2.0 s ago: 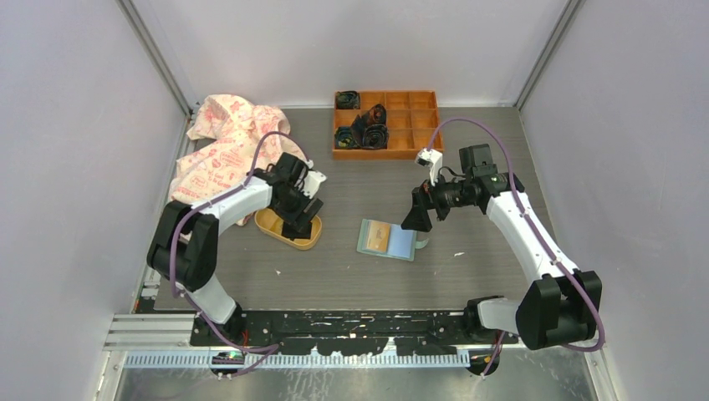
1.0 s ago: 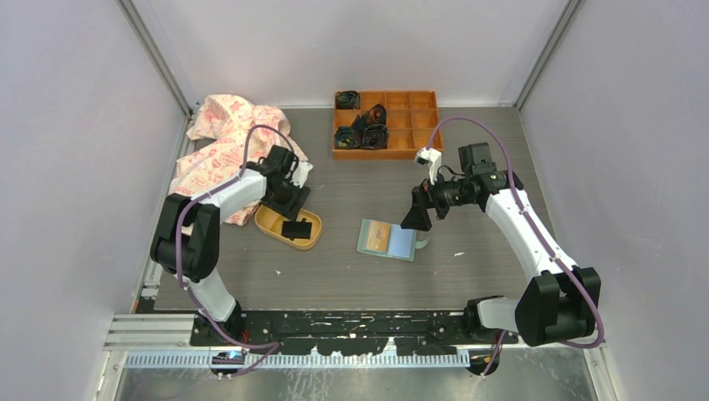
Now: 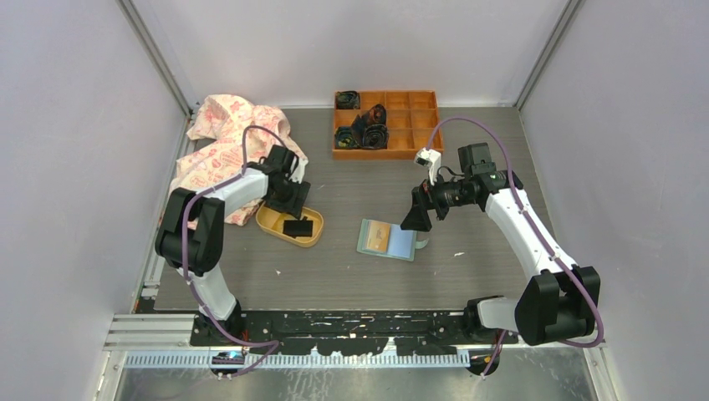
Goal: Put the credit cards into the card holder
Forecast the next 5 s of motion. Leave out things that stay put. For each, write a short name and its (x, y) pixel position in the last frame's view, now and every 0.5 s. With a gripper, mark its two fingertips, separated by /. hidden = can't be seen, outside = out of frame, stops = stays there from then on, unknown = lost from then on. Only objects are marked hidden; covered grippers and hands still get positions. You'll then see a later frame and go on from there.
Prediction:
robot's left gripper: (283, 211)/(300, 217) (284, 211)/(301, 217) (279, 210)/(293, 214) (277, 203)/(291, 206) (290, 215)/(307, 221) (295, 220)/(313, 231) (285, 214)/(294, 217) (302, 225)/(305, 227) (315, 243)/(316, 244) (304, 225)/(306, 227) (287, 198)/(305, 211)

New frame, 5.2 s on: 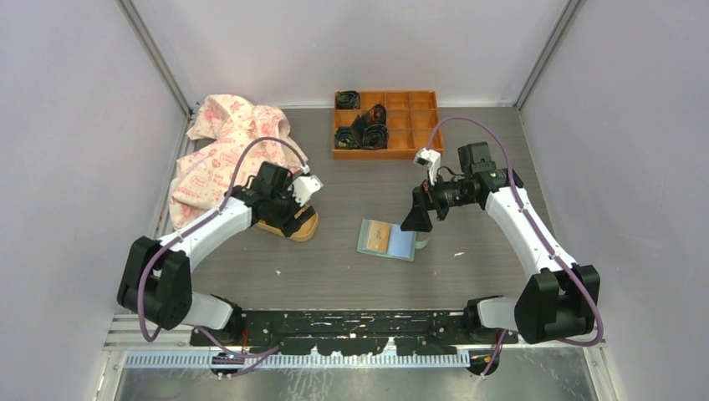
black credit card: hidden hidden (280, 219) (281, 217) (282, 214) (282, 214) (282, 214) (280, 213) (287, 216) (303, 222) (314, 222)
robot's left gripper: (283, 208)/(299, 228) (286, 211)/(296, 228) (283, 205)/(296, 225) (286, 208)/(297, 227) (293, 208)/(297, 214) (286, 203)/(295, 208) (267, 198)/(287, 201) (265, 206)/(289, 210) (276, 211)/(295, 213) (290, 222)/(304, 221) (300, 220)/(309, 217)

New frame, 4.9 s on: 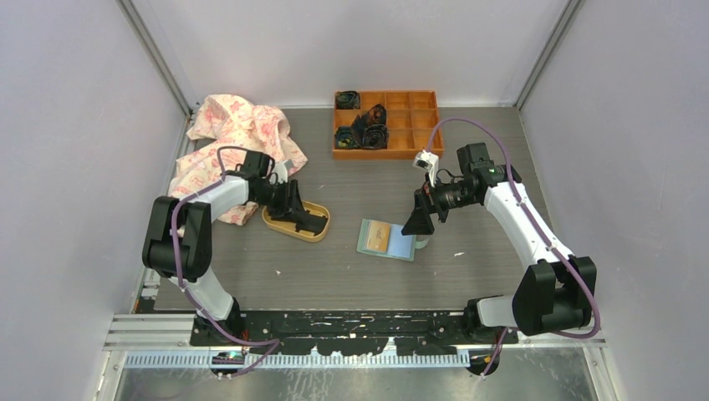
black credit card: (312, 223) (320, 221) (325, 218) (323, 219) (316, 215) (337, 222) (372, 206) (371, 196) (374, 201) (377, 235) (381, 257)
robot's left gripper: (298, 221)/(308, 218) (310, 216)/(314, 214) (318, 211)/(320, 210) (321, 217)/(325, 215) (316, 214)/(316, 214) (330, 219)/(330, 220) (366, 207)/(367, 207) (366, 198)/(366, 198) (362, 199)/(366, 202) (332, 209)/(344, 230) (365, 237)/(372, 253)
robot's right gripper: (402, 231)/(411, 215) (402, 231)/(411, 215) (402, 231)/(411, 215) (402, 231)/(411, 215) (402, 231)/(412, 215) (401, 237)/(408, 215) (381, 228)/(385, 213) (376, 212)/(379, 205) (377, 208)/(377, 208) (386, 242)/(386, 242) (389, 259)/(389, 259)

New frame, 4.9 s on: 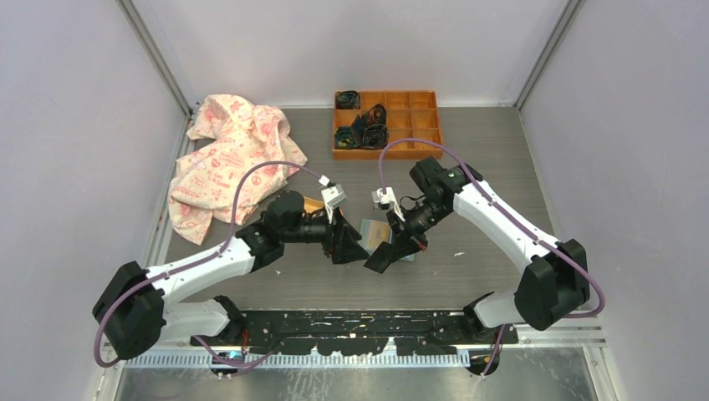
black credit card: (381, 257) (382, 256) (384, 245) (386, 235) (387, 234) (385, 240) (370, 245) (354, 247) (358, 245) (366, 240) (378, 230)
robot's left gripper: (361, 238)/(369, 254) (382, 254)/(382, 256) (380, 244)/(380, 245) (382, 231)/(383, 234) (376, 224)/(381, 234) (377, 230)/(378, 234) (376, 235)/(377, 236) (346, 241)/(347, 242) (352, 237)/(352, 238) (358, 231)/(359, 231) (372, 221)/(372, 221)
robot's right gripper: (390, 259)/(389, 259) (390, 258)/(390, 258) (387, 254)/(386, 244) (383, 244)/(383, 244) (383, 246)/(383, 245) (384, 252)/(384, 252) (387, 257)/(386, 248) (402, 275)/(402, 275) (403, 267)/(403, 266) (411, 250)/(411, 249) (409, 234)/(409, 233)

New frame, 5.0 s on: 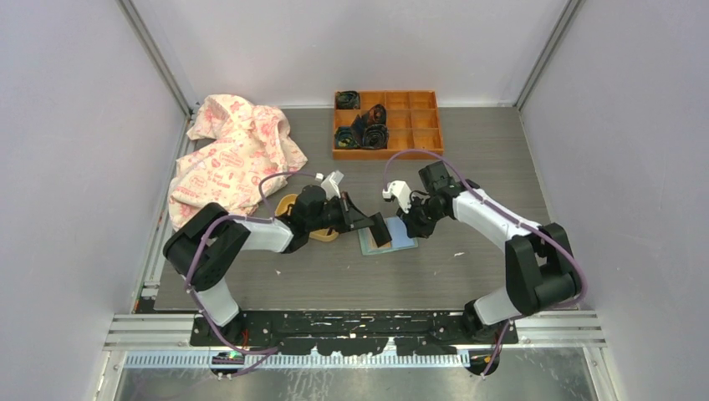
black credit card: (379, 229) (379, 227) (382, 230) (384, 231) (380, 228) (379, 227) (384, 230) (390, 232) (392, 235) (395, 234) hidden
robot's left gripper: (372, 221)/(372, 221) (372, 220)/(372, 220) (374, 223)/(375, 223) (378, 224)/(379, 224) (372, 221)/(373, 221) (371, 219)/(372, 218) (375, 223)/(376, 223) (382, 227)/(383, 227) (386, 229)/(387, 229) stops
robot's right gripper: (409, 235)/(409, 235) (412, 239)/(412, 238) (413, 240)/(414, 240) (413, 240)/(414, 240) (413, 240)/(414, 240) (413, 240)/(414, 239) (413, 240)/(414, 239) (413, 240)/(414, 239) (413, 240)/(414, 239) (406, 234)/(407, 233) (385, 248)/(385, 247)

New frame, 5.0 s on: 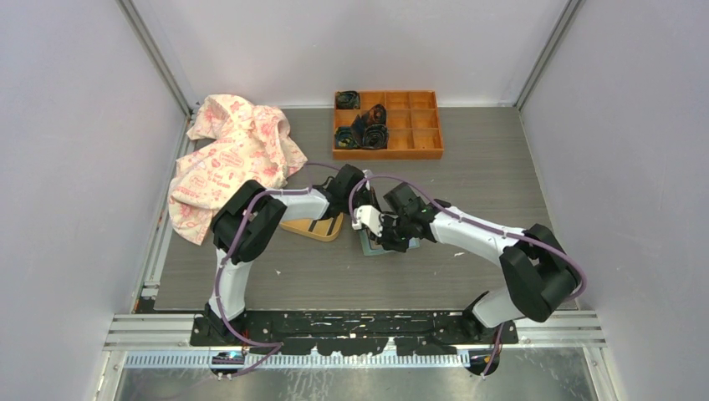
robot's right gripper: (385, 248)/(385, 247) (386, 246)/(386, 245) (388, 245)/(388, 244) (389, 242)/(390, 240) (387, 244)/(387, 243) (391, 241)/(391, 240) (401, 235)/(401, 233) (395, 238)/(396, 235) (402, 246)/(402, 246) (406, 242)/(406, 241) (406, 237)/(406, 236)

